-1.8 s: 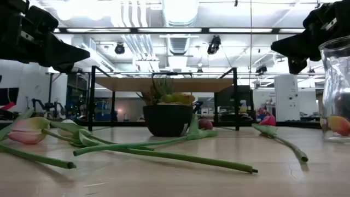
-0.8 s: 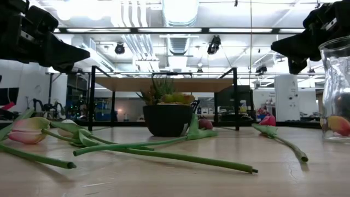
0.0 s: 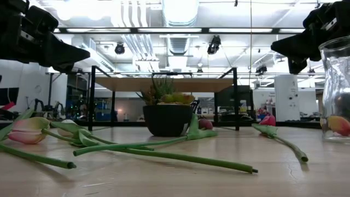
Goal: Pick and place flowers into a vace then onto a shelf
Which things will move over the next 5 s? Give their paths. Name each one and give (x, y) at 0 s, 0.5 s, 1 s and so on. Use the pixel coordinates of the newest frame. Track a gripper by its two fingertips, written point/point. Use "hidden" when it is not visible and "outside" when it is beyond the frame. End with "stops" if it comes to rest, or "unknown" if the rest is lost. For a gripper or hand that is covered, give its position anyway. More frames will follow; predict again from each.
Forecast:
robot's right gripper: (272, 46)/(271, 47) (272, 46)/(271, 47) (272, 46)/(271, 47) (272, 46)/(271, 47) (272, 46)/(271, 47) (272, 46)/(271, 47) (272, 46)/(271, 47) (272, 46)/(271, 47) (272, 46)/(271, 47) (273, 29)/(272, 30) outside

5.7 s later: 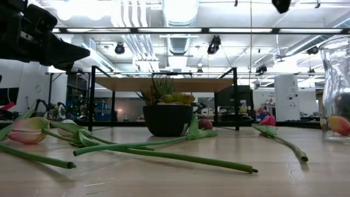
robot's right gripper: outside (271, 7)/(277, 17) (298, 31)/(308, 36) (324, 9)/(336, 18) outside outside outside outside outside outside outside

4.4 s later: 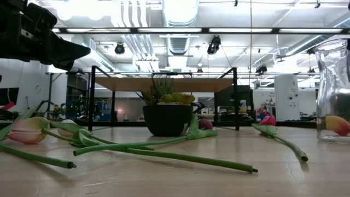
orange-yellow tulip: (340, 126) (340, 126) (335, 126) (333, 124) (334, 111) (332, 78) (325, 46) hidden hidden (264, 8) (280, 7)
robot's right gripper: outside outside outside outside outside outside outside (342, 8)/(342, 8) outside outside outside

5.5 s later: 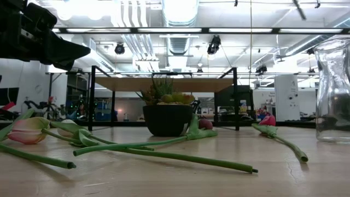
orange-yellow tulip: (298, 7) (303, 15) (307, 23) (308, 30) (309, 37) (308, 35) (312, 39) stops
robot's right gripper: outside outside outside (275, 12)/(275, 12) (284, 16)/(284, 17) (287, 6)/(283, 10) outside outside outside outside outside

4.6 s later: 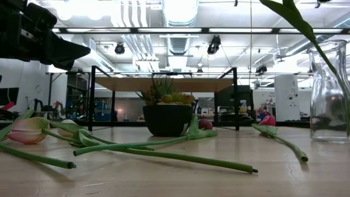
robot's right gripper: outside outside outside (255, 19)/(251, 19) (246, 21)/(245, 24) (236, 28)/(242, 35) (236, 46)/(248, 52) (237, 59)/(254, 63) (240, 72)/(258, 73) (247, 85)/(266, 83) (252, 95)/(271, 91)

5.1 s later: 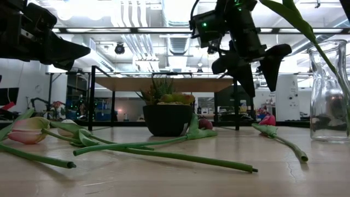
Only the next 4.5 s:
clear glass vase: (331, 91) (331, 91) (331, 91) (331, 91) (331, 91) (333, 91) (340, 91) (347, 92) stops
orange-yellow tulip: (312, 38) (312, 38) (312, 38) (312, 38) (312, 38) (314, 38) (319, 37) (325, 38) stops
bright pink tulip: (277, 136) (277, 136) (277, 136) (277, 136) (277, 137) (282, 136) (290, 132) (276, 122) (251, 103) (235, 80)
robot's right gripper: (254, 97)/(272, 92) (259, 110)/(278, 104) (260, 117)/(278, 111) (262, 131)/(281, 126) (261, 135)/(279, 132) (264, 134)/(272, 133) (268, 133)/(268, 133) (246, 121)/(246, 121) (218, 95)/(218, 95) (199, 65)/(199, 65)

